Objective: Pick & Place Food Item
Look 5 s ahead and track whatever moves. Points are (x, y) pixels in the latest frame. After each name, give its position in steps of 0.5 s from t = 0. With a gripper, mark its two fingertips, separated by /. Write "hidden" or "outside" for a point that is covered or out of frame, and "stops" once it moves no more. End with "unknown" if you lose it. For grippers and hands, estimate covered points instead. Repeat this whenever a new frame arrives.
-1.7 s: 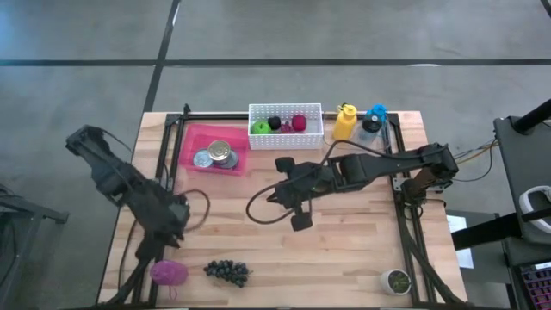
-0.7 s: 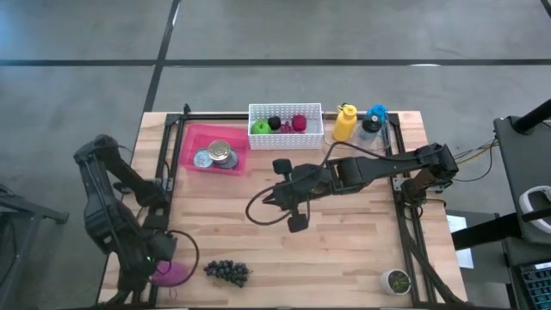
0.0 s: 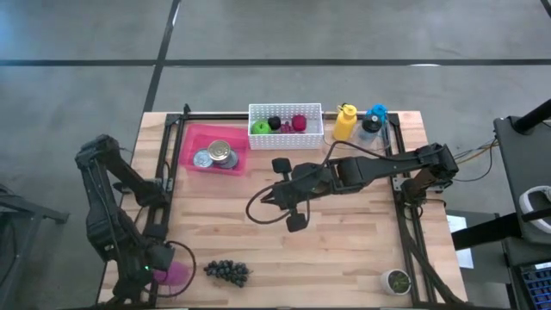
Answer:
purple bottle: (170, 273) (170, 273) (170, 273) (170, 273) (170, 273) (170, 272) (171, 269) (177, 262) (203, 240) (229, 219) (248, 218)
robot's left gripper: (155, 264)/(150, 275) (159, 266)/(153, 276) (161, 266)/(155, 276) (159, 265)/(152, 274) (160, 266)/(155, 273) (160, 267)/(156, 272) (162, 263)/(159, 268) (163, 255)/(160, 260) (187, 231)/(184, 236) (214, 208)/(212, 213) (237, 205)/(234, 210)
robot's right gripper: (262, 201)/(262, 201) (262, 201)/(262, 201) (262, 201)/(262, 201) (262, 201)/(262, 201) (262, 201)/(262, 201) (262, 201)/(262, 201) (262, 201)/(262, 201) (263, 201)/(263, 201) (276, 196)/(276, 196) (291, 192)/(291, 192) (300, 189)/(300, 189)

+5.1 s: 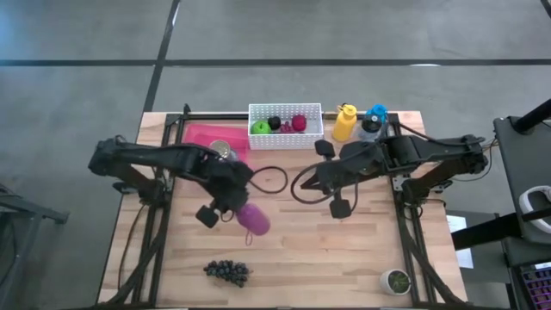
purple bottle: (251, 218) (262, 217) (262, 218) (264, 220) (265, 223) (267, 226) (269, 224) stops
robot's left gripper: (240, 205)/(237, 210) (252, 203)/(249, 207) (255, 202)/(252, 206) (254, 206)/(251, 210) (256, 206)/(253, 210) (259, 204)/(253, 211) (259, 197)/(254, 204) (249, 185)/(246, 190) (230, 188)/(230, 188) (226, 193)/(226, 193) (227, 193)/(227, 194)
robot's right gripper: (302, 188)/(302, 188) (305, 188)/(305, 188) (305, 188)/(305, 188) (305, 188)/(305, 188) (305, 188)/(305, 188) (305, 188)/(305, 188) (305, 188)/(305, 188) (305, 187)/(305, 187) (301, 192)/(301, 192) (291, 195)/(291, 192) (284, 216)/(280, 205)

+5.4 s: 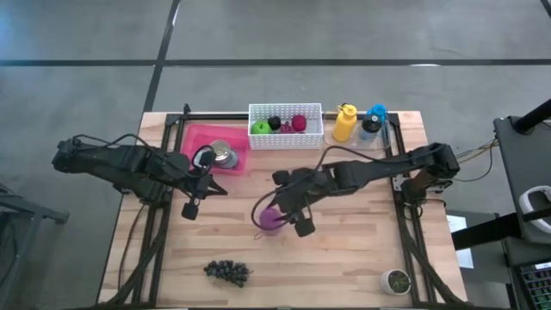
purple bottle: (270, 221) (270, 221) (270, 221) (270, 221) (271, 220) (275, 213) (292, 181) (316, 145) (327, 126) (332, 122) (335, 119)
robot's right gripper: (273, 221)/(268, 209) (270, 221)/(266, 211) (266, 219)/(263, 212) (266, 218)/(264, 214) (266, 217)/(265, 214) (269, 212)/(268, 209) (288, 175)/(287, 172) (319, 129)/(321, 125) (331, 108)/(333, 106) (336, 105)/(338, 102) (341, 101)/(343, 99)

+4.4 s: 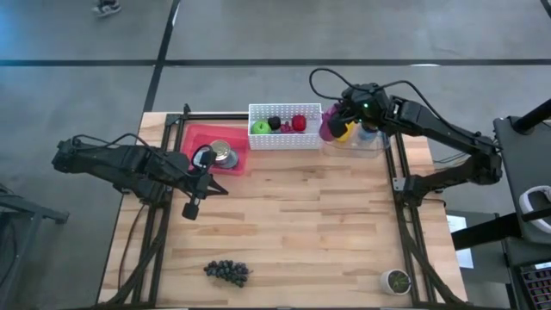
purple bottle: (331, 122) (335, 120) (339, 121) (340, 127) (337, 130) (335, 135) stops
robot's left gripper: (228, 193)/(228, 194) (228, 193)/(228, 194) (228, 193)/(228, 194) (231, 192)/(230, 193) (231, 192)/(230, 193) (231, 192)/(231, 193) (231, 192)/(230, 193) (231, 192)/(230, 193) (231, 192)/(230, 193) (225, 201)/(225, 202) (213, 241)/(213, 242)
robot's right gripper: (335, 106)/(337, 104) (339, 102)/(342, 100) (346, 103)/(349, 101) (346, 109)/(348, 107) (340, 114)/(342, 112) (337, 121)/(339, 119) (337, 127)/(339, 125) (333, 131)/(339, 125) (335, 126)/(342, 119) (324, 146)/(328, 138) (318, 175)/(318, 168)

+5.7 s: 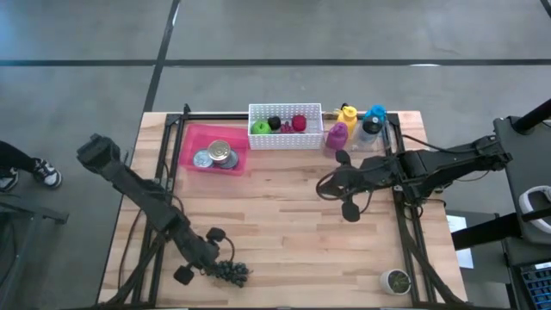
dark grape bunch: (227, 272) (233, 266) (239, 260) (242, 257) (243, 256) (248, 254) (257, 249) (269, 241) stops
robot's left gripper: (215, 270)/(214, 270) (226, 274)/(226, 274) (250, 252)/(250, 253) (254, 239)/(254, 239) (222, 258)/(221, 259) (227, 259)/(227, 260) (246, 248)/(246, 248) (260, 231)/(260, 232) (254, 233)/(254, 233) (236, 228)/(236, 228) (233, 225)/(233, 226)
robot's right gripper: (317, 192)/(317, 191) (316, 191)/(316, 190) (315, 191)/(315, 190) (314, 193)/(314, 192) (304, 205)/(303, 204) (299, 207)/(299, 206) (299, 207)/(298, 206) (298, 207)/(298, 206) (298, 207)/(298, 206) (289, 220)/(289, 219) (283, 232)/(283, 231)

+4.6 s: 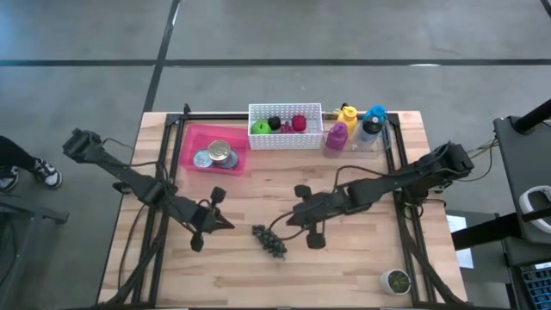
dark grape bunch: (269, 241) (269, 241) (269, 241) (269, 241) (269, 241) (269, 242) (270, 244) (272, 241) (276, 215) (280, 162) (283, 131)
robot's right gripper: (287, 224)/(287, 223) (284, 233)/(283, 231) (285, 251)/(281, 242) (281, 252)/(278, 245) (279, 252)/(276, 246) (276, 254)/(274, 251) (276, 253)/(276, 253) (276, 248)/(276, 248) (275, 221)/(275, 221) (280, 162)/(280, 162) (289, 116)/(289, 116)

